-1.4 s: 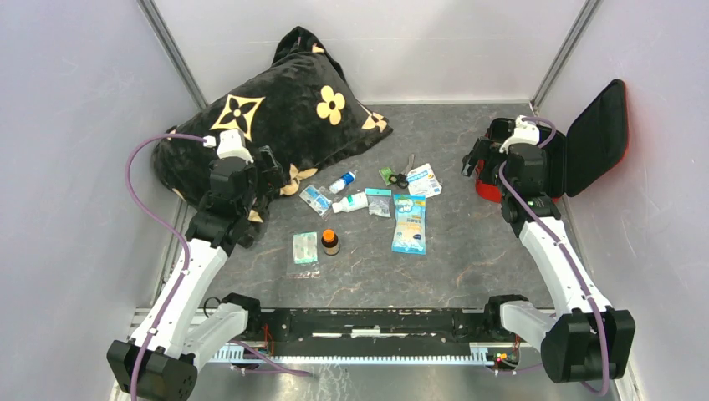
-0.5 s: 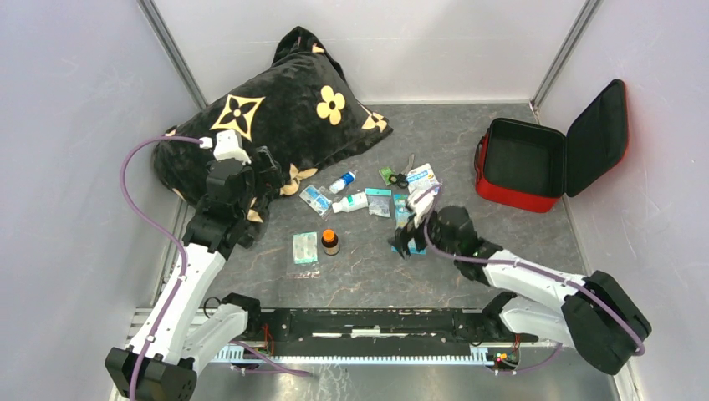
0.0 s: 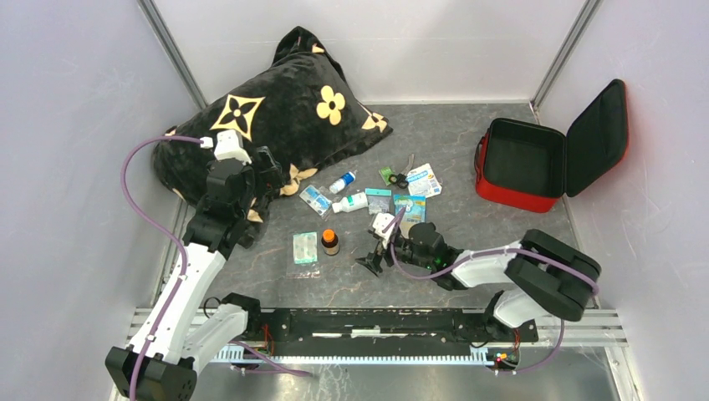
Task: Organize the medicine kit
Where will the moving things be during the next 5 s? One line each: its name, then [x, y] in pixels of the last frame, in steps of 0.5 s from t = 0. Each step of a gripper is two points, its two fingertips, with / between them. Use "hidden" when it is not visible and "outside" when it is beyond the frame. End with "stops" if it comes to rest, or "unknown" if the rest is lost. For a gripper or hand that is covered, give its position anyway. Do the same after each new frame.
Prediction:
brown bottle with orange cap: [330, 241] [330, 241] [330, 241] [331, 240] [346, 220] [417, 143] [475, 150] [508, 159] [497, 168] stops
robot's left gripper: [245, 173]/[277, 164] [245, 173]/[277, 164] [246, 173]/[278, 165] [247, 173]/[278, 165] [247, 173]/[279, 165] [253, 173]/[285, 166] [261, 174]/[292, 169] [262, 175]/[294, 170] [262, 175]/[294, 170] [264, 175]/[295, 171] [316, 186]/[344, 187]
robot's right gripper: [356, 259]/[367, 232] [333, 258]/[342, 231] [326, 257]/[335, 232] [323, 249]/[329, 235] [330, 237]/[337, 224] [422, 138]/[437, 134] [508, 139]/[524, 141] [496, 166]/[510, 167] [491, 168]/[512, 170] [512, 123]/[538, 128] [427, 190]/[447, 190]

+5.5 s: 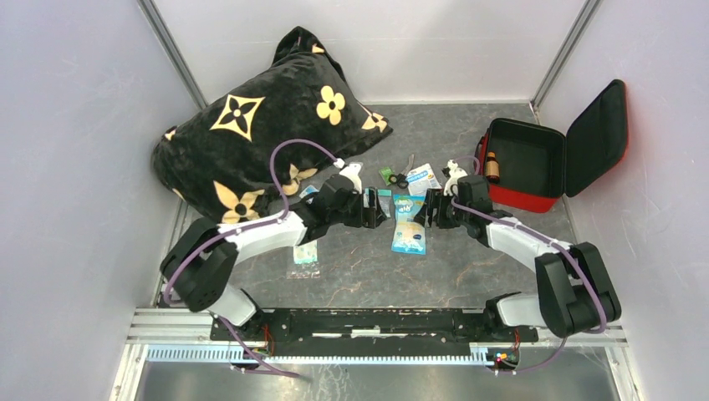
large blue pouch: [409, 224] [409, 224] [409, 225] [410, 226] [417, 220] [458, 175] [505, 150] [518, 159] [521, 168] stops
robot's left gripper: [363, 214]/[386, 217] [384, 226]/[401, 230] [396, 223]/[405, 225] [402, 224]/[402, 224] [397, 223]/[403, 225] [367, 181]/[394, 186] [334, 177]/[366, 183] [331, 182]/[363, 188] [321, 181]/[352, 185] [305, 172]/[336, 172] [309, 185]/[338, 184]
robot's right gripper: [415, 218]/[432, 217] [414, 218]/[428, 218] [413, 218]/[423, 219] [410, 218]/[421, 219] [416, 220]/[418, 220] [456, 174]/[457, 175] [521, 126]/[523, 127] [528, 147]/[531, 147] [533, 150]/[550, 152] [489, 104]/[511, 104] [430, 165]/[447, 162]

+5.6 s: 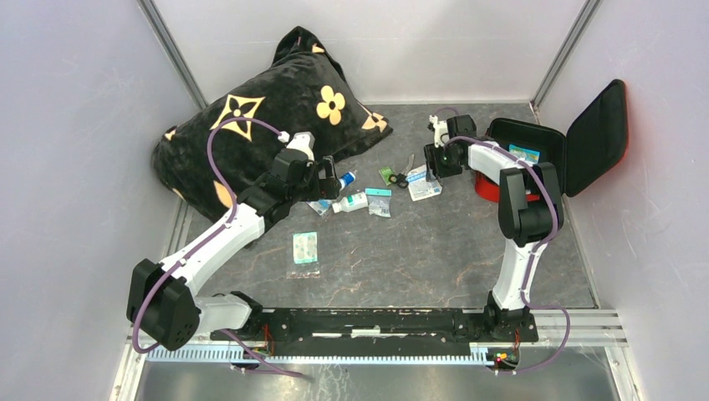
white packet with blue print: [422, 182] [425, 179] [459, 148] [517, 145] [517, 165] [518, 171] stops
robot's left gripper: [310, 185]/[339, 184] [310, 185]/[339, 184] [310, 186]/[339, 185] [311, 187]/[340, 186] [316, 189]/[344, 187] [311, 181]/[339, 178] [304, 149]/[333, 144] [302, 171]/[332, 168] [303, 185]/[332, 183] stops
robot's right gripper: [429, 178]/[441, 175] [434, 174]/[434, 174] [459, 143]/[459, 143] [537, 144]/[537, 144] [532, 166]/[534, 166] [536, 137]/[553, 142] [437, 141]/[455, 140] [389, 197]/[405, 193] [383, 204]/[399, 201] [379, 204]/[390, 202] [389, 200]/[389, 200]

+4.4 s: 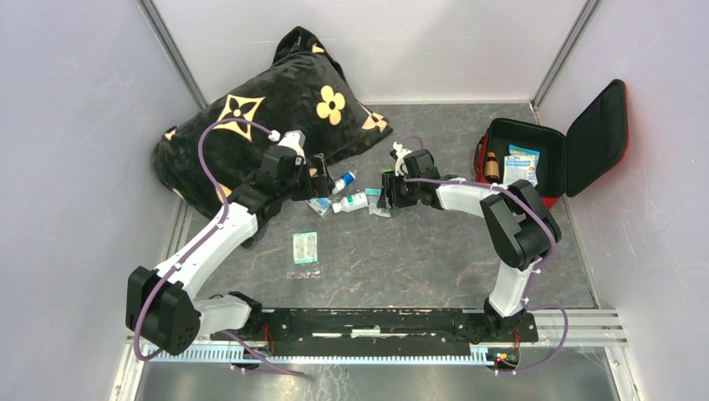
small clear bag with teal top: [379, 203] [383, 198] [415, 175] [493, 156] [512, 159] [515, 162] stops
robot's right gripper: [379, 205]/[391, 202] [387, 201]/[387, 201] [427, 168]/[427, 168] [512, 156]/[512, 156] [521, 161]/[526, 164] [513, 143]/[524, 149] [429, 129]/[447, 133] [404, 142]/[425, 144] [403, 146]/[421, 147] [399, 157]/[416, 158] [401, 163]/[417, 163]

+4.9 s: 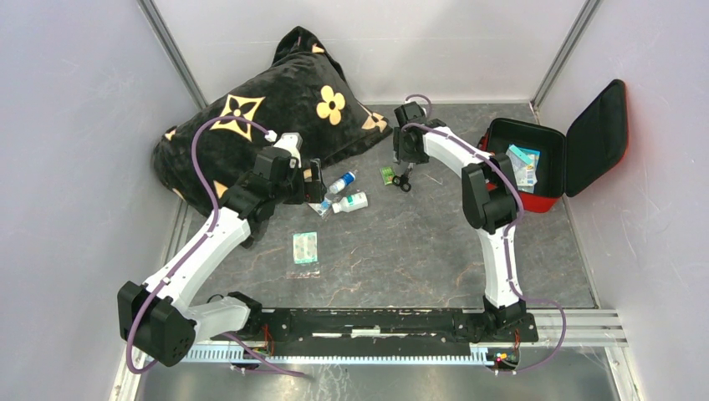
black-handled scissors: [404, 177] [404, 177] [405, 178] [408, 184] [409, 185] [409, 185] [413, 208] [408, 232] [405, 241] [403, 244] [402, 247]
robot's left gripper: [294, 189]/[324, 189] [294, 189]/[324, 189] [294, 189]/[324, 190] [294, 189]/[324, 190] [303, 192]/[331, 192] [306, 194]/[334, 193] [319, 211]/[346, 212] [345, 217]/[369, 220] [363, 228]/[384, 233] [378, 236]/[387, 238] [394, 241]/[394, 241]
robot's right gripper: [401, 161]/[417, 162] [404, 168]/[414, 168] [408, 168]/[408, 168] [413, 171]/[413, 171] [411, 176]/[421, 176] [405, 175]/[416, 174] [414, 196]/[416, 195] [407, 225]/[408, 225] [405, 229]/[405, 229] [403, 233]/[403, 233] [401, 235]/[401, 235]

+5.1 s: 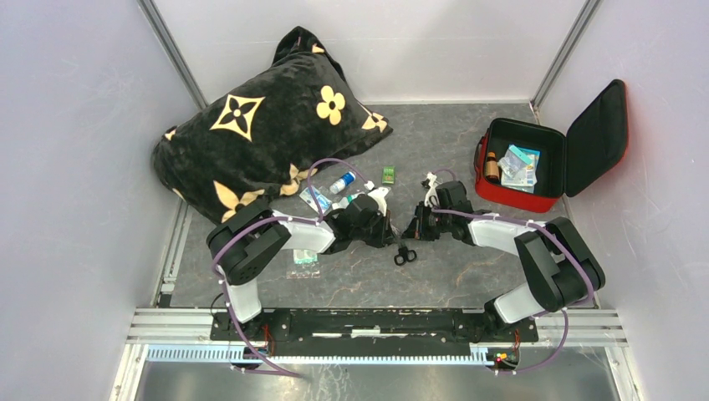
black-handled scissors: [402, 248] [404, 250] [404, 251] [404, 251] [404, 254] [401, 259] stops
robot's left gripper: [396, 240]/[396, 240] [398, 239]/[398, 239] [398, 238]/[398, 238] [391, 249]/[391, 249] [396, 259]/[396, 259] [396, 256]/[396, 256] [399, 255]/[399, 255] stops
robot's right gripper: [401, 237]/[401, 237] [402, 238]/[402, 238] [409, 236]/[413, 236] [417, 247]/[427, 246] [407, 254]/[414, 253] [401, 261]/[406, 262] [402, 259]/[405, 261] [406, 245]/[410, 248] [406, 237]/[412, 240] [403, 246]/[406, 247] [403, 246]/[404, 246]

